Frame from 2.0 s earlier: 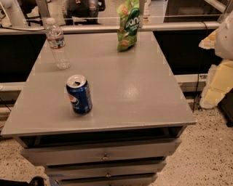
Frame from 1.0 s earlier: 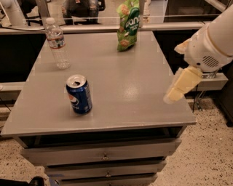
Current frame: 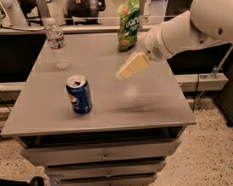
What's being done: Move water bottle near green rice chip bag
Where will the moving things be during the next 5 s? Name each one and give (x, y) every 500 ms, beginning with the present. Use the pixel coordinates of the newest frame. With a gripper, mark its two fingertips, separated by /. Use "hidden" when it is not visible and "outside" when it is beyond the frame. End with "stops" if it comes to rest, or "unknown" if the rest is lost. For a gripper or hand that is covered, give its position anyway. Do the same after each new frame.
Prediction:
clear plastic water bottle: (58, 45) (58, 45) (58, 45) (58, 45) (58, 45) (58, 45) (58, 45) (60, 44) (68, 44) (88, 45) (94, 46)
robot gripper with yellow fingers: (119, 76)/(139, 37) (115, 77)/(136, 38) (105, 79)/(128, 41) (85, 71)/(111, 38) (68, 65)/(95, 36) (57, 63)/(83, 38) (50, 60)/(72, 40) (55, 56)/(65, 45) (63, 56)/(73, 46) (83, 58)/(92, 48) (89, 60)/(98, 49)

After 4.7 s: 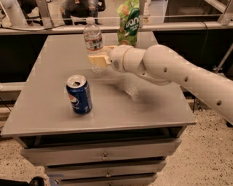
clear plastic water bottle: (94, 46) (93, 47) (105, 42) (123, 35) (137, 28) (143, 27) (145, 29) (147, 31) (150, 31) stops
robot gripper with yellow fingers: (89, 59)/(98, 49) (88, 60)/(97, 50) (100, 55)/(110, 45) (117, 47)/(127, 38) (131, 40)/(141, 31) (136, 38)/(147, 30) (139, 40)/(149, 32) (140, 41)/(151, 34) (141, 43)/(152, 36) (138, 45)/(157, 37) (131, 50)/(165, 39)

